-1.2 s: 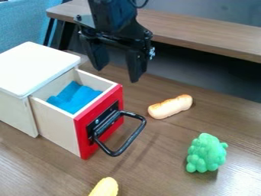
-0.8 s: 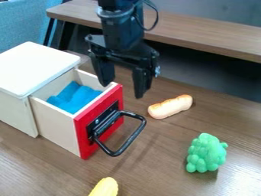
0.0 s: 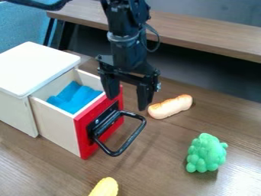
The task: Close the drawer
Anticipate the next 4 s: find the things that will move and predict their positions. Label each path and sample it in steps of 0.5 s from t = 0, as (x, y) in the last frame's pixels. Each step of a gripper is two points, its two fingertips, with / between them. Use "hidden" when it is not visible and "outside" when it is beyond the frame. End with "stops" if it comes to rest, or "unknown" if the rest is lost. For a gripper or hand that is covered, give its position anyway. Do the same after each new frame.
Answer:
wooden drawer with red front and black handle: (77, 110) (77, 110) (72, 109) (60, 104) (51, 99) (44, 95) (37, 92) stops
black robot gripper: (113, 98)/(142, 110) (111, 111)/(138, 121) (99, 116)/(124, 125) (84, 114)/(108, 124) (69, 110)/(92, 121) (56, 107)/(80, 119) (44, 104)/(68, 116) (60, 105)/(86, 117) (76, 92)/(106, 105)

